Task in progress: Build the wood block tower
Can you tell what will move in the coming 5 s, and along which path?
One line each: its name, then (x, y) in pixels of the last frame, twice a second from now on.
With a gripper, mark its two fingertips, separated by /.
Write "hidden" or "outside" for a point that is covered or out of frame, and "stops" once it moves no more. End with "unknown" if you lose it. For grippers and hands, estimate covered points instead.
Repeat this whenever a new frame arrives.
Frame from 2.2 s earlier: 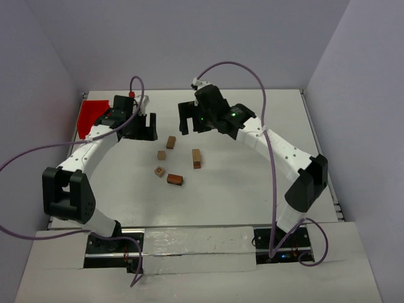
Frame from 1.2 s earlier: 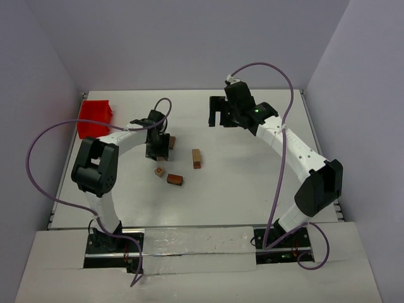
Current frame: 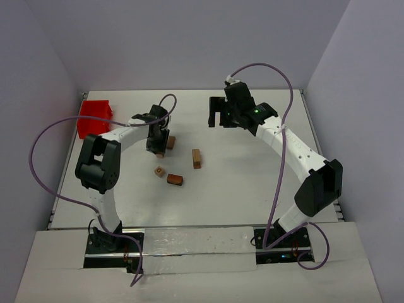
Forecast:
plain light wood cube: (160, 153) (170, 129) (191, 135) (196, 145) (195, 149) stops
robot's left gripper: (157, 154)/(163, 155) (167, 127)/(172, 131) (188, 132)/(192, 137) (194, 143)/(196, 148) (191, 150)/(193, 155) (192, 148)/(194, 154) stops
robot's right gripper: (210, 122)/(231, 122) (217, 121)/(238, 121) (243, 124)/(264, 122) (263, 127)/(284, 128) stops

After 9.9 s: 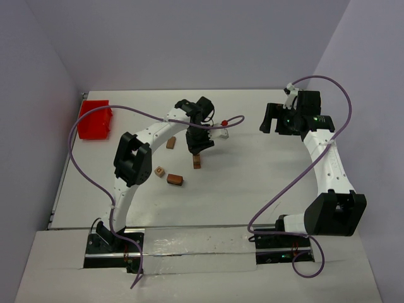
wood cube with window marking: (160, 172) (160, 172) (160, 172) (160, 172) (160, 172) (160, 173) hidden hidden hidden (197, 158) (197, 159)
reddish triangular block: (175, 179) (175, 179) (175, 179) (175, 179) (175, 179) (175, 179) (175, 186) (176, 196) stops
robot's left gripper: (194, 146)/(196, 155) (195, 139)/(197, 156) (157, 102)/(173, 120) (100, 122)/(121, 120) (96, 127)/(114, 121) (96, 125)/(114, 119) (96, 125)/(115, 119) (94, 123)/(112, 117) (94, 122)/(112, 115) stops
robot's right gripper: (261, 128)/(281, 130) (260, 129)/(280, 130) (247, 131)/(267, 128) (175, 142)/(191, 129) (150, 177)/(163, 164) (152, 177)/(162, 168) (157, 175)/(163, 170) (182, 147)/(190, 144) (201, 158)/(208, 157) (195, 159)/(202, 158) (194, 159)/(201, 158)

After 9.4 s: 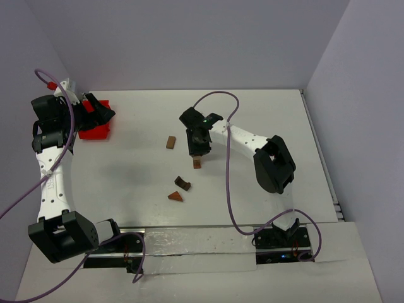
robot's left gripper: (96, 117)/(114, 112) (96, 117)/(114, 112) (96, 117)/(114, 112) (97, 117)/(114, 112) (97, 117)/(114, 112) (97, 117)/(114, 112) (101, 116)/(118, 114) (124, 123)/(142, 126) (146, 118)/(153, 132) (169, 133)/(167, 147) (172, 137)/(169, 151)
robot's right gripper: (193, 155)/(201, 155) (193, 156)/(200, 155) (193, 156)/(200, 155) (193, 156)/(201, 155) (193, 157)/(201, 156) (188, 158)/(205, 156) (185, 159)/(205, 154) (201, 142)/(221, 135) (222, 147)/(241, 142) stops

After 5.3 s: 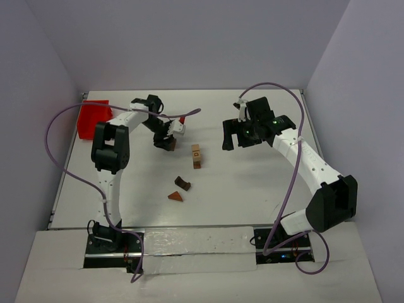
flat brown rectangular block: (172, 145) (180, 133) (193, 144) (196, 149) stops
robot's left gripper: (172, 140)/(170, 151) (176, 127)/(179, 139) (190, 141)/(193, 152) (191, 143)/(193, 154) (192, 143)/(193, 154) (194, 145)/(195, 156) stops

